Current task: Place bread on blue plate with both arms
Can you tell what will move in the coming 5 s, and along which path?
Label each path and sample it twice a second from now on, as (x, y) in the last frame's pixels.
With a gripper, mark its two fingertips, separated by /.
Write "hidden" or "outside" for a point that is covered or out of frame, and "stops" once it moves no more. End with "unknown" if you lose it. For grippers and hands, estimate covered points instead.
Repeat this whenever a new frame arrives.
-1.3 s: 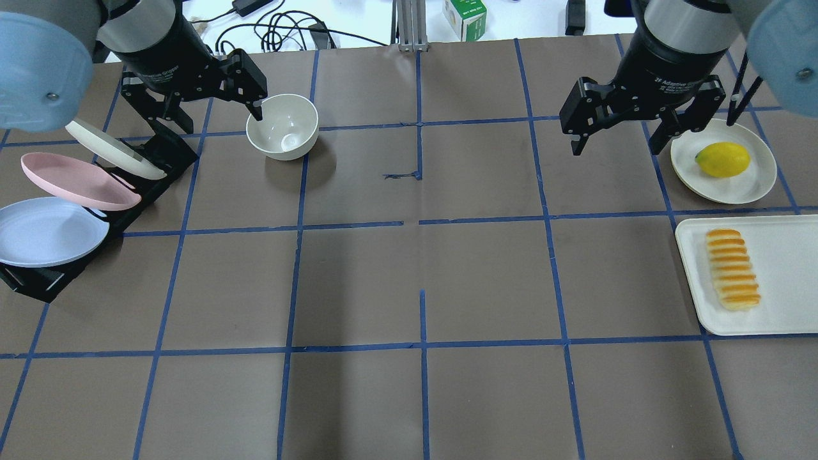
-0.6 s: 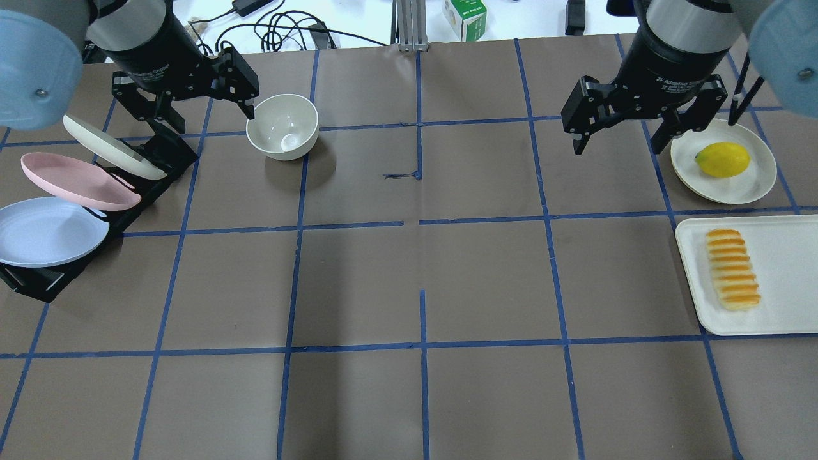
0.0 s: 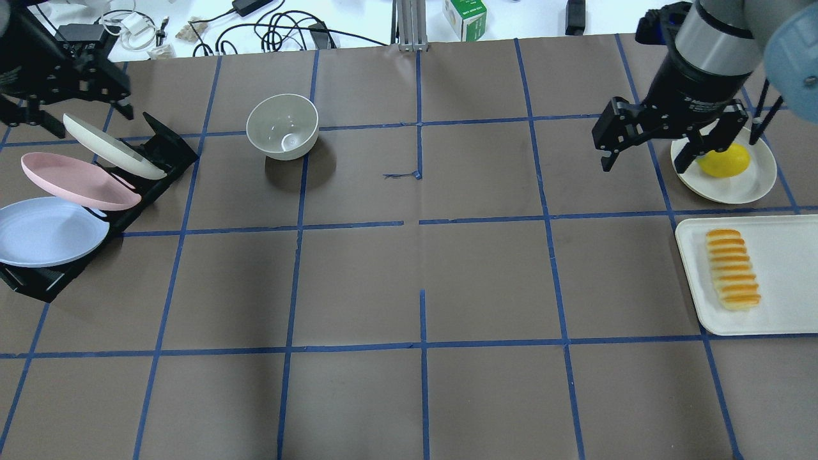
blue plate: (49, 231) (49, 231) (49, 231) (49, 231) (49, 231) (49, 231) (49, 231) (49, 231) (47, 231) (32, 232) (30, 264)
striped bread loaf: (732, 268) (732, 268) (732, 268) (732, 268) (732, 268) (732, 268) (741, 264) (749, 258) (760, 224) (758, 198) (743, 168)
robot's left gripper: (62, 133)/(124, 116) outside/(1, 156) outside outside outside outside outside outside outside outside outside
robot's right gripper: (607, 167)/(675, 170) (685, 186)/(747, 187) (711, 222)/(770, 224) (717, 233)/(772, 238) (707, 242)/(759, 250) (702, 254)/(751, 261) (719, 260)/(735, 263) (744, 244)/(751, 245) (750, 210)/(757, 211) (753, 179)/(759, 179) (733, 153)/(739, 153)

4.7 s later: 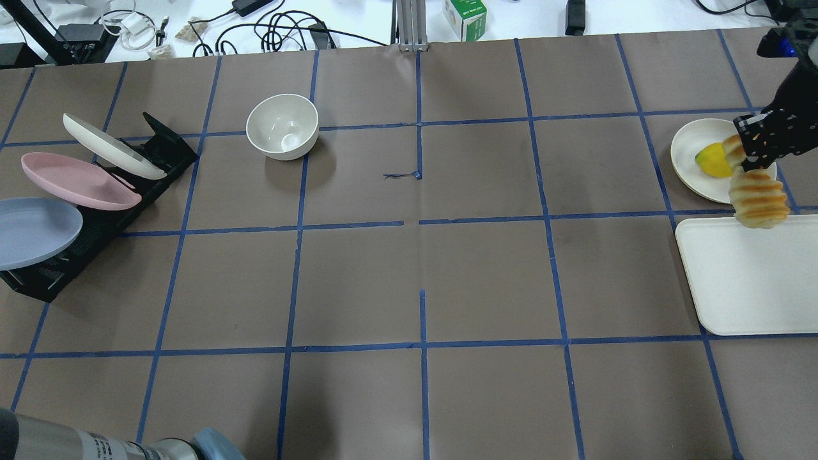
blue plate: (22, 234) (76, 264) (187, 250) (311, 214) (386, 208) (408, 215) stops
striped bread loaf: (755, 188) (700, 159) (622, 148) (583, 152) (520, 160) (465, 177) (423, 204) (405, 222) (402, 222) stops
robot's left gripper: outside outside (129, 254)/(129, 254) (267, 207)/(267, 207) (344, 203)/(344, 203) (358, 207)/(361, 207) (283, 181)/(322, 179) (204, 153)/(260, 156) (155, 150)/(222, 154) (150, 165)/(220, 167) (147, 167)/(217, 168)
robot's right gripper: (747, 171)/(753, 171) (694, 137)/(700, 137) (609, 130)/(615, 130) (575, 133)/(581, 133) (519, 136)/(524, 136) (459, 157)/(464, 157) (419, 184)/(423, 184) (400, 203)/(405, 203) (387, 208)/(415, 205) (395, 188)/(443, 184) (485, 133)/(542, 137)

